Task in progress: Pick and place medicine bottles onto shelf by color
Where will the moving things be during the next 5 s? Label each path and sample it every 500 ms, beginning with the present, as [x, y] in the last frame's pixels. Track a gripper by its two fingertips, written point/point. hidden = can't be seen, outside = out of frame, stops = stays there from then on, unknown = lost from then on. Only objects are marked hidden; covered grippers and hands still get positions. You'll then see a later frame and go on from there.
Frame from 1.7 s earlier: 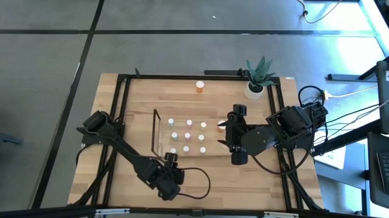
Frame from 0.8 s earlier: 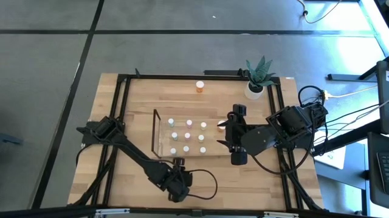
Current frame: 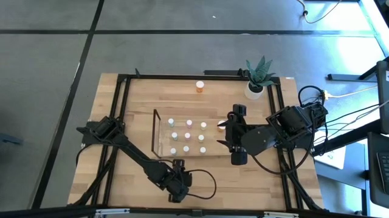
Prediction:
robot's left gripper: [186, 176]/[185, 187] [187, 174]/[185, 191] [183, 172]/[182, 191] [156, 171]/[160, 190] [148, 176]/[152, 195] [147, 177]/[151, 196] [146, 177]/[152, 196] [149, 175]/[153, 195] stops
robot's right gripper: [217, 141]/[218, 127] [217, 141]/[218, 127] [217, 141]/[218, 127] [216, 141]/[217, 127] [208, 157]/[207, 144] [197, 175]/[192, 164] [187, 189]/[180, 180] [187, 189]/[180, 180] [187, 189]/[180, 180] [187, 189]/[180, 180] [185, 189]/[177, 175]

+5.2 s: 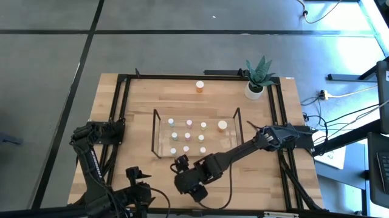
robot's right gripper: [186, 189]/[178, 174] [188, 193]/[179, 179] [186, 188]/[177, 175] [187, 190]/[178, 177] [185, 187]/[180, 179] [186, 188]/[182, 180] [196, 188]/[192, 179] [210, 171]/[208, 161] [218, 162]/[217, 152] [216, 149]/[218, 140] [216, 147]/[217, 138]

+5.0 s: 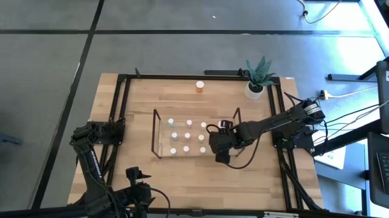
robot's left gripper: [151, 177]/[154, 197] [151, 177]/[154, 197] [151, 177]/[154, 197] [151, 177]/[154, 197] [151, 177]/[154, 197] [151, 177]/[154, 197] [151, 177]/[154, 197] [153, 176]/[155, 196] [156, 172]/[156, 191] [166, 131]/[169, 151] [163, 89]/[169, 107]
robot's right gripper: [216, 147]/[217, 138] [218, 147]/[219, 138] [217, 145]/[218, 137] [217, 144]/[218, 134] [216, 143]/[218, 133] [216, 145]/[218, 133] [210, 137]/[212, 124] [213, 136]/[215, 124] [213, 140]/[215, 127] [218, 141]/[218, 128] [224, 134]/[224, 121]

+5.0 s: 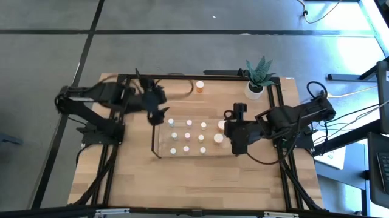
robot's left gripper: [163, 89]/[169, 107] [186, 72]/[187, 89] [192, 79]/[191, 94] [198, 82]/[197, 94] [199, 80]/[199, 93] [197, 77]/[198, 89] [199, 77]/[199, 90] [197, 77]/[200, 89] [197, 76]/[200, 88] [199, 79]/[201, 90] [200, 81]/[201, 88]
robot's right gripper: [224, 134]/[224, 121] [224, 121]/[224, 108] [222, 115]/[225, 102] [223, 115]/[225, 102] [221, 114]/[224, 102] [220, 112]/[224, 100] stops

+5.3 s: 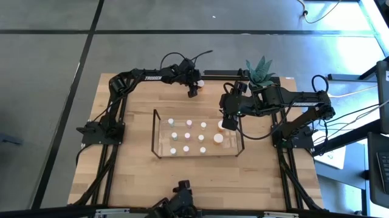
orange bottle with white cap: [200, 85] [200, 82] [200, 91] [201, 110] [206, 142] [216, 155] [218, 149] stops
robot's left gripper: [200, 81]/[201, 87] [199, 77]/[201, 84] [198, 83]/[198, 90] [201, 102]/[201, 110] [208, 136]/[205, 145] [218, 151]/[215, 159] [220, 145]/[217, 153] [217, 145]/[215, 153] stops
robot's right gripper: [220, 110]/[223, 98] [220, 110]/[223, 98] [223, 110]/[226, 97] [232, 107]/[236, 94] [235, 106]/[240, 93] [235, 106]/[240, 93] [235, 106]/[239, 93] [235, 106]/[239, 94] [235, 113]/[238, 100] [235, 120]/[236, 107] [238, 135]/[234, 122]

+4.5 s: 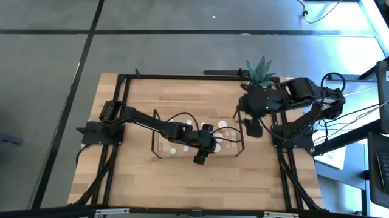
robot's left gripper: [216, 144]/[214, 152] [216, 144]/[214, 152] [216, 143]/[214, 151] [216, 143]/[214, 151] [216, 141]/[213, 153] [209, 134]/[208, 143] [179, 121]/[179, 121] [149, 109]/[149, 109] [139, 111]/[139, 111] [130, 112]/[130, 112] [130, 115]/[130, 115]
robot's right gripper: [235, 120]/[236, 107] [238, 135]/[234, 122] [238, 135]/[234, 122] [237, 135]/[234, 122] [237, 135]/[234, 122] [236, 135]/[233, 122] [235, 135]/[232, 121] [227, 125]/[226, 112] [238, 117]/[238, 116] [247, 125]/[247, 125] [252, 128]/[252, 127]

